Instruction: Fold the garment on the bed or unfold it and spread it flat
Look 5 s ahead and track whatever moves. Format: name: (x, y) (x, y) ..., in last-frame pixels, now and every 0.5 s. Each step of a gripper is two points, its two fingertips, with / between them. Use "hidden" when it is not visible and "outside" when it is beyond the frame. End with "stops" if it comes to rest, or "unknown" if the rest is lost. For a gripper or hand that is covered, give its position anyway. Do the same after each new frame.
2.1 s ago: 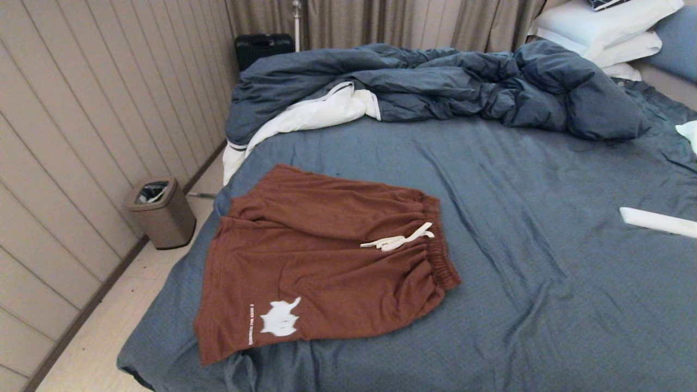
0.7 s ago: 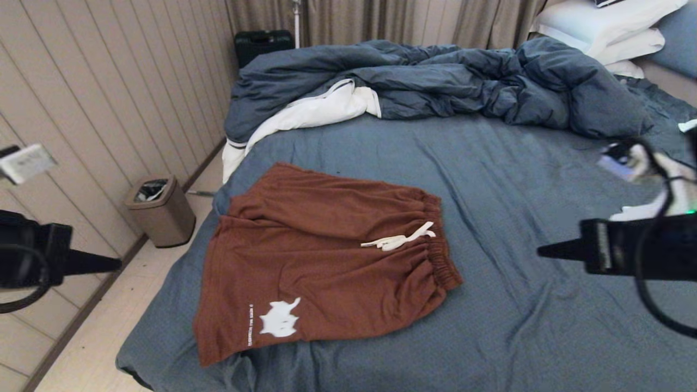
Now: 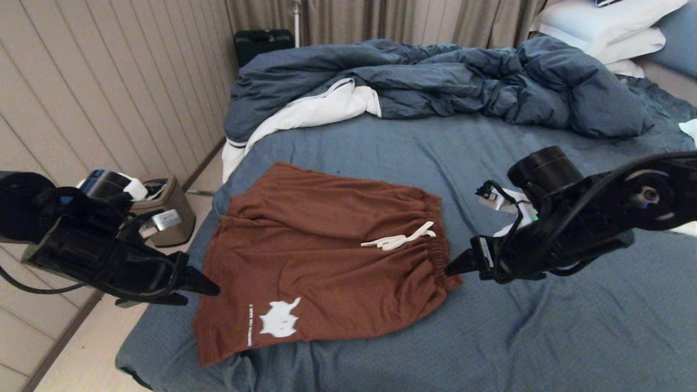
brown shorts: (318, 262) (318, 262) (318, 262) (319, 260) (319, 258) (318, 258) (318, 258) (326, 267) (339, 288) (352, 314) (363, 331)
robot's left gripper: (181, 311)/(215, 302) (197, 319)/(238, 304) (210, 322)/(238, 312) (225, 308)/(226, 308) (224, 298)/(225, 298) (227, 298)/(228, 298) (227, 299)/(228, 298) (222, 304)/(223, 304) (203, 351)/(204, 350) outside outside
robot's right gripper: (448, 278)/(483, 280) (441, 268)/(484, 272) (438, 268)/(483, 272) (438, 268)/(484, 272) (434, 280)/(481, 283) (420, 279)/(453, 281) (435, 283)/(437, 283) (462, 290)/(463, 290) (492, 316)/(494, 316) (520, 348)/(522, 348) (547, 376)/(549, 376)

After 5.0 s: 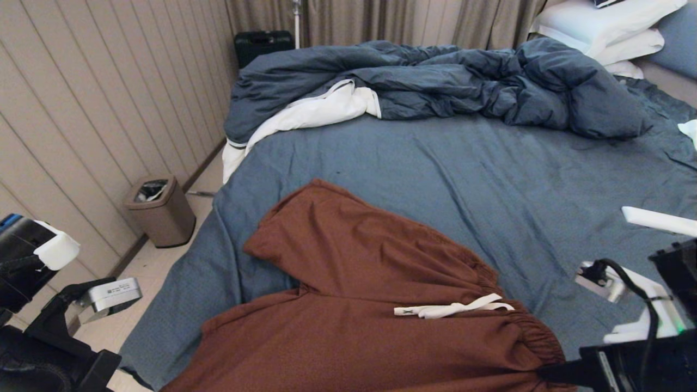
brown shorts: (363, 331) (365, 309) (365, 280) (366, 252) (366, 241) (367, 243) (370, 247) stops
robot's left gripper: outside (187, 319)/(188, 319) (247, 203)/(248, 203) (278, 169)/(279, 168) (265, 167)/(266, 167) (262, 175)/(263, 175) (257, 175)/(270, 165) (238, 184)/(263, 164) (233, 186)/(256, 169) (230, 200)/(230, 199) (223, 202)/(224, 202)
robot's right gripper: (547, 376)/(549, 376) (539, 353)/(541, 353) (491, 297)/(493, 297) (500, 270)/(502, 271) (495, 272)/(496, 273) (490, 270)/(491, 270) (487, 262)/(488, 263) (484, 259)/(485, 259) (480, 258)/(482, 259) (477, 259)/(478, 259) (468, 250)/(490, 257)

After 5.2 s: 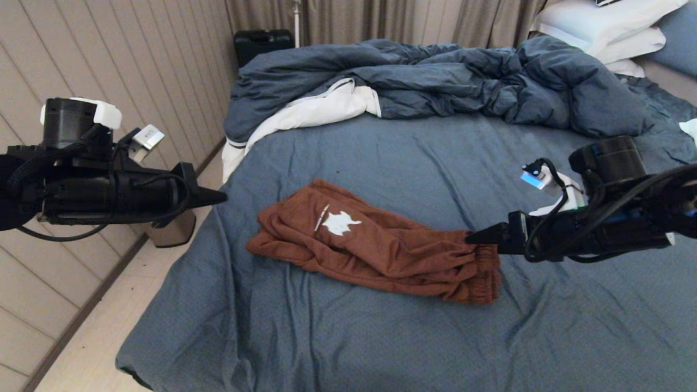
robot's left gripper: (223, 206)/(223, 205) (223, 212)/(223, 212) (231, 223)/(232, 223) (247, 242)/(248, 242) (252, 251)/(253, 251) (255, 255)/(256, 255) (256, 256)/(257, 256) (257, 257)/(258, 256) (260, 260)/(261, 260) stops
robot's right gripper: (467, 246)/(495, 254) (481, 229)/(515, 239) (515, 260)/(534, 266) (546, 299)/(548, 299) (510, 306)/(529, 311) (450, 303)/(485, 302) (406, 285)/(447, 284) (397, 276)/(434, 276) (418, 273)/(420, 273) (420, 240)/(422, 241) (425, 208)/(427, 209)

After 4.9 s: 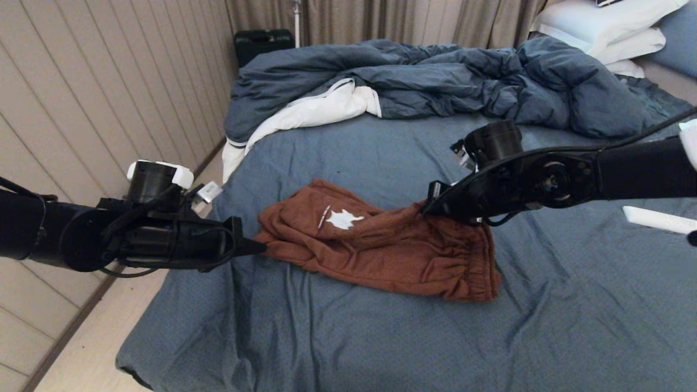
robot's left gripper: (263, 257)/(264, 256) (264, 259)/(265, 259) (264, 259)/(265, 259) (264, 260)/(265, 259) (264, 260)/(265, 259) (263, 257)/(264, 256) (261, 254)/(262, 254) (247, 237)/(247, 237) (246, 240)/(247, 239) stops
robot's right gripper: (424, 213)/(425, 214) (434, 200)/(435, 201) (439, 201)/(441, 202) (434, 195)/(444, 200) (422, 189)/(451, 203) (462, 229)/(463, 230) (515, 283)/(517, 283) (514, 299)/(531, 303) (492, 287)/(536, 303) (476, 273)/(525, 300) (450, 276)/(497, 303)

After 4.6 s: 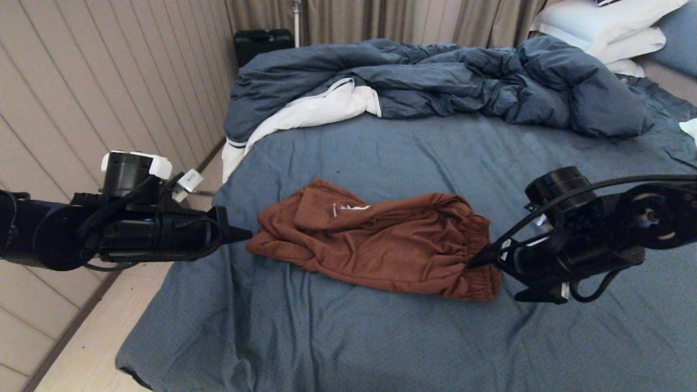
brown shorts: (380, 242) (379, 241) (378, 241) (393, 244) (440, 254) (472, 261) stops
robot's left gripper: (249, 243)/(249, 242) (249, 244)/(250, 244) (252, 247)/(253, 247) (255, 250)/(255, 250) (259, 255)/(259, 255) (261, 257)/(262, 257) (261, 257)/(262, 257) (263, 257)/(263, 257) (265, 260)/(266, 260) stops
robot's right gripper: (470, 272)/(518, 300) (446, 277)/(494, 305) (451, 280)/(472, 292) (483, 279)/(491, 283) (550, 282)/(559, 286) (574, 283)/(596, 291) (569, 265)/(616, 283) (568, 247)/(611, 260) (476, 258)/(477, 258) (423, 267)/(429, 267) (395, 262)/(427, 261)

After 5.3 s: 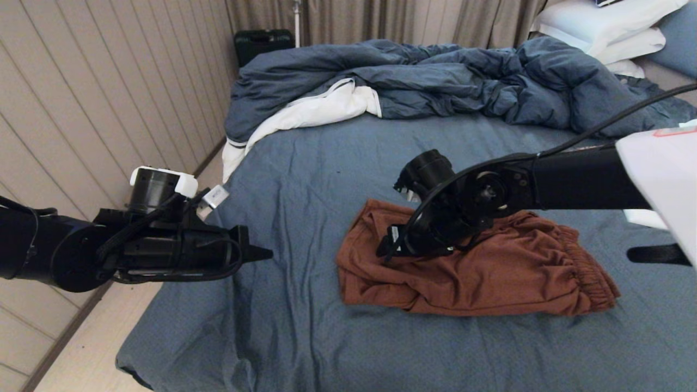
robot's right gripper: (381, 258)/(419, 257) (396, 253)/(399, 253) (398, 218)/(400, 218) (392, 189)/(393, 189) (392, 177)/(393, 177) (395, 180)/(396, 180) (392, 173)/(416, 172) (413, 146)/(457, 145) (529, 184)/(591, 195) (598, 244)/(664, 264) (575, 273)/(637, 293)

